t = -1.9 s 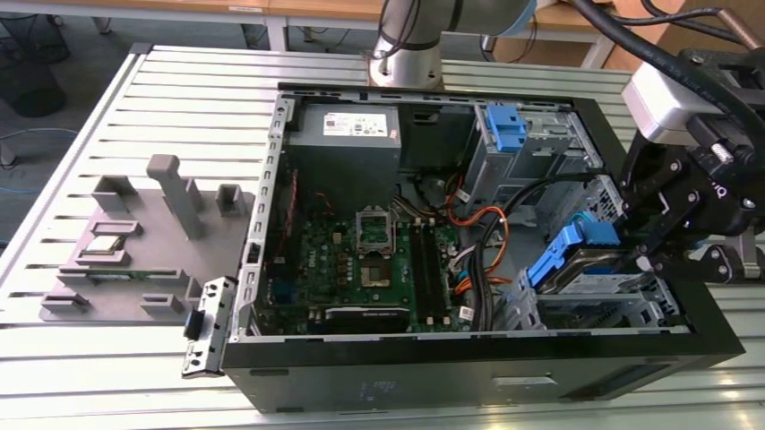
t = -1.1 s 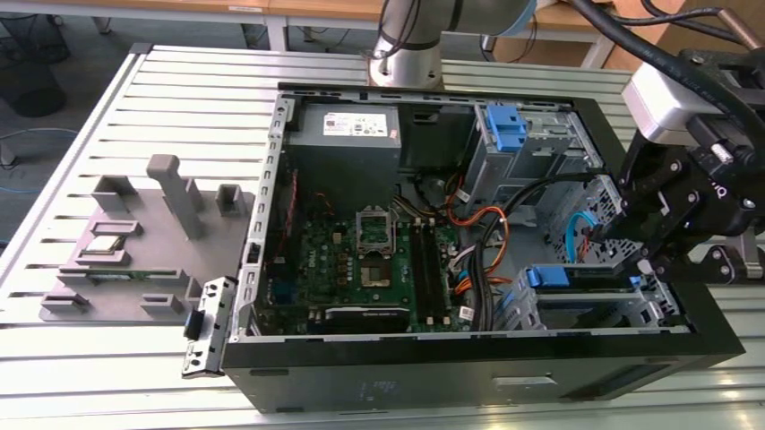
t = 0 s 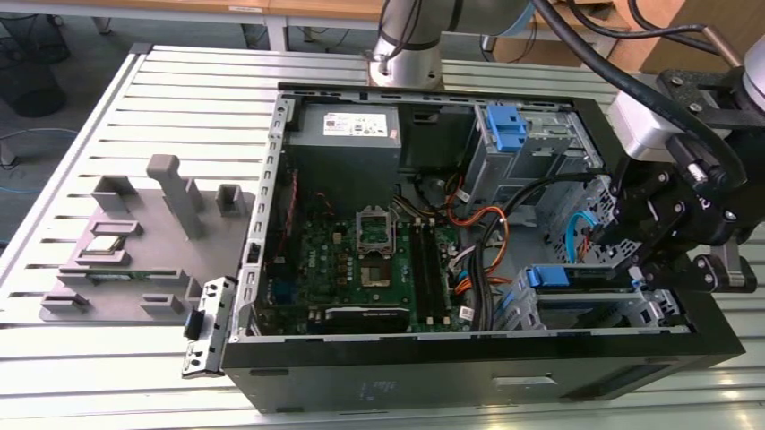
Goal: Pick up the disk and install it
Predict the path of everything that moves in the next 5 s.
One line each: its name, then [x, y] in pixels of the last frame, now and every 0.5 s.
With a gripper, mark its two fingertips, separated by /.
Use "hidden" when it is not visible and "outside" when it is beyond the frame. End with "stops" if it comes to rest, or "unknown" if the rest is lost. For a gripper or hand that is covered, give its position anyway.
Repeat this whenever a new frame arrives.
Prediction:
gripper: [611, 241]/[624, 275] [608, 238]/[621, 271] [606, 236]/[619, 270] [606, 236]/[619, 270] [606, 237]/[619, 270] [605, 235]/[618, 268] [602, 230]/[615, 262] [599, 223]/[611, 254] [595, 216]/[607, 247] [593, 211]/[604, 241] [592, 210]/[604, 240]

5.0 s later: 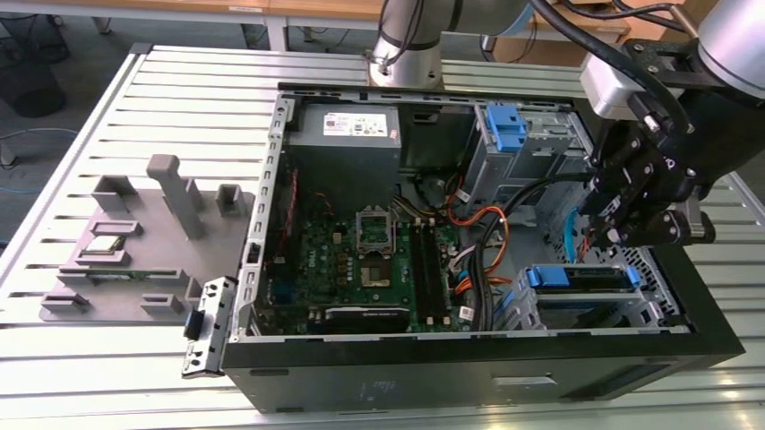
gripper: [592, 210]/[604, 240] [595, 207]/[606, 237] [596, 207]/[608, 237] [603, 208]/[615, 238] [606, 211]/[617, 241] [603, 215]/[615, 245] [602, 217]/[613, 246] [602, 217]/[613, 246] [603, 222]/[611, 242] [605, 226]/[609, 238] [606, 229]/[608, 235]

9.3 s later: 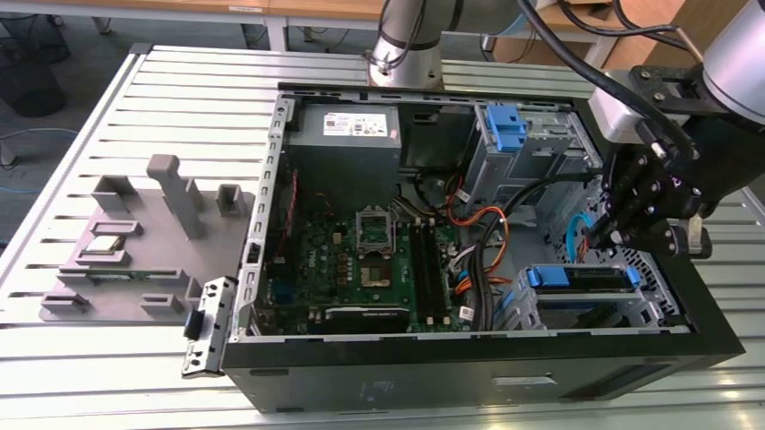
gripper: [605, 234]/[607, 240] [608, 240]/[610, 246] [609, 245]/[611, 250] [605, 248]/[607, 254] [603, 251]/[605, 257] [603, 253]/[605, 259] [602, 255]/[604, 261] stops

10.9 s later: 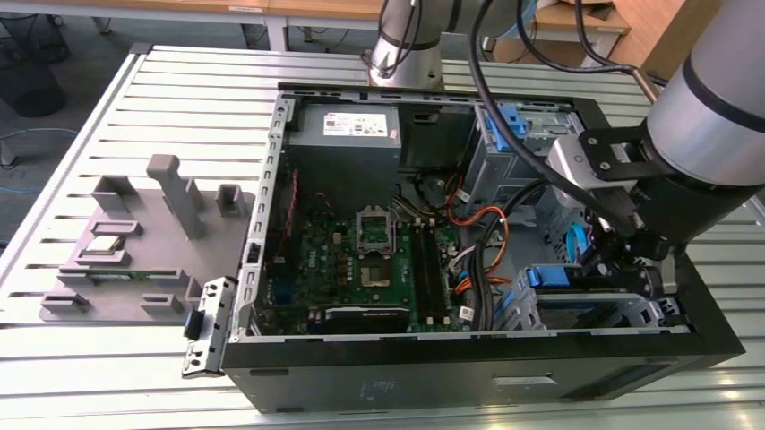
gripper: [598, 264]/[600, 270] [598, 264]/[600, 270] [597, 264]/[600, 271] [596, 261]/[601, 274] [598, 259]/[603, 272] [603, 253]/[609, 266] [605, 251]/[610, 264] [602, 251]/[608, 264] [587, 253]/[592, 266] stops

